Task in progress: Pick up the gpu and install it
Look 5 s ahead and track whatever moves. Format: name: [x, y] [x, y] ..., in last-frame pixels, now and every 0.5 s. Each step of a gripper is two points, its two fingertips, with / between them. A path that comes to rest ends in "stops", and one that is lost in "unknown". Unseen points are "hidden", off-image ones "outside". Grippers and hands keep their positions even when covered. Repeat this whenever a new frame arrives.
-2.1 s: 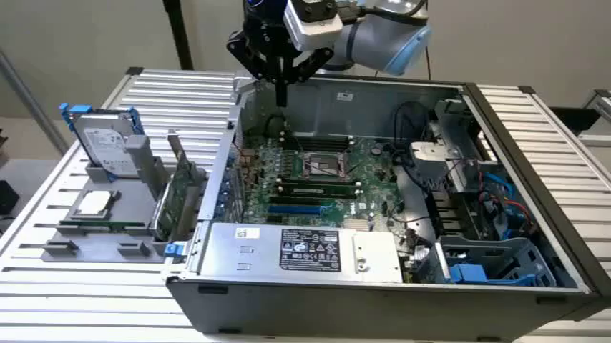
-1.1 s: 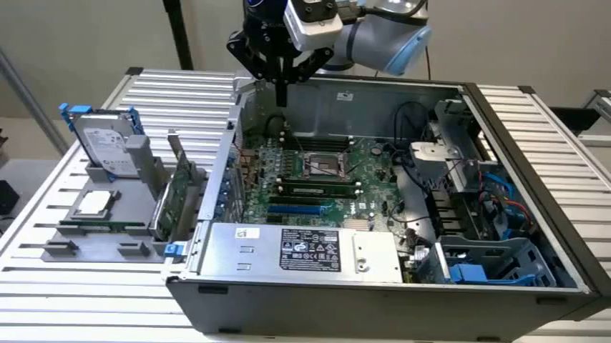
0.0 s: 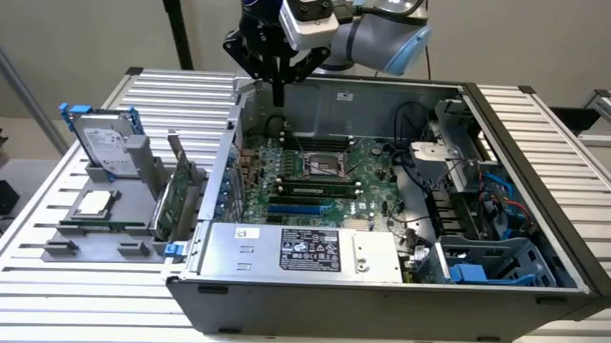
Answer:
gripper: [276, 103]/[276, 103] [259, 107]/[259, 107] [242, 110]/[242, 110] [224, 114]/[224, 114] [206, 118]/[206, 118] [189, 123]/[189, 123] [172, 128]/[172, 128] [156, 135]/[156, 135] [151, 138]/[151, 138] stops

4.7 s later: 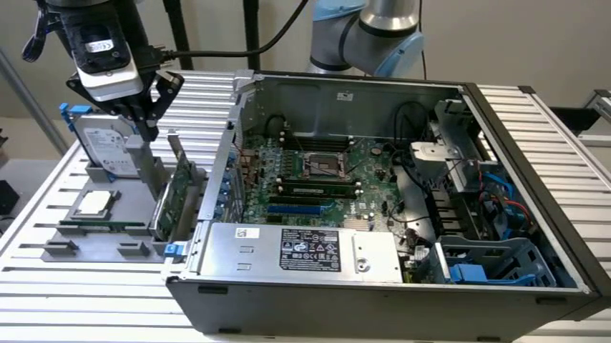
gripper: [151, 138]/[151, 138] [151, 138]/[151, 138] [151, 138]/[151, 138] [180, 132]/[116, 128] stops

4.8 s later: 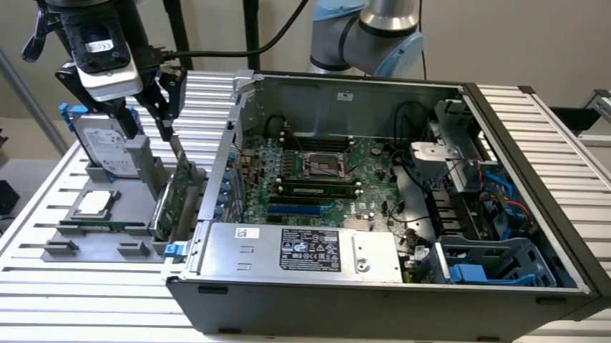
gripper: [180, 132]/[116, 128] [180, 132]/[116, 128] [180, 132]/[116, 128] [180, 132]/[116, 128] [180, 135]/[117, 131] [180, 140]/[118, 136] [180, 145]/[118, 141] [179, 150]/[119, 146] [179, 155]/[120, 151] [180, 159]/[121, 156] [181, 164]/[123, 160]

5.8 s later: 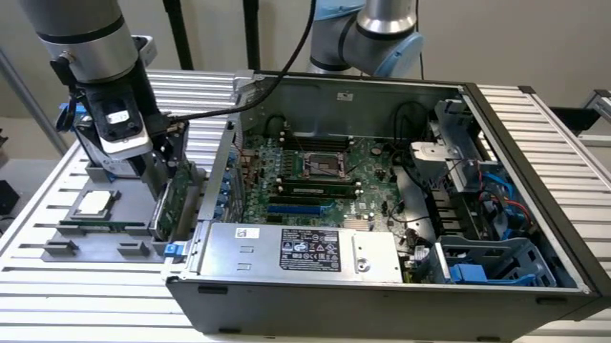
gripper: [183, 171]/[126, 167] [184, 175]/[128, 171] [185, 179]/[131, 175] [187, 183]/[133, 179] [189, 186]/[136, 183] [191, 190]/[138, 187] stops

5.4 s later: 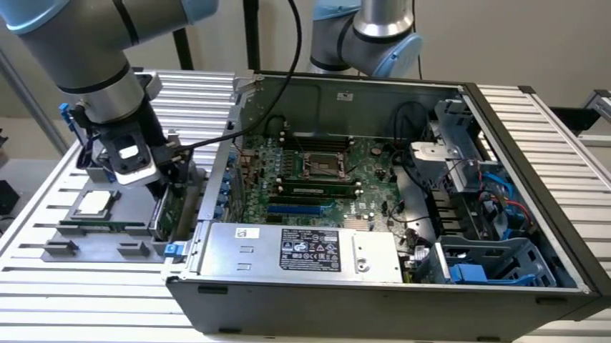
gripper: [191, 190]/[141, 189] [192, 190]/[141, 189] [192, 190]/[141, 189] [192, 190]/[142, 189] [170, 194]/[170, 194] stops

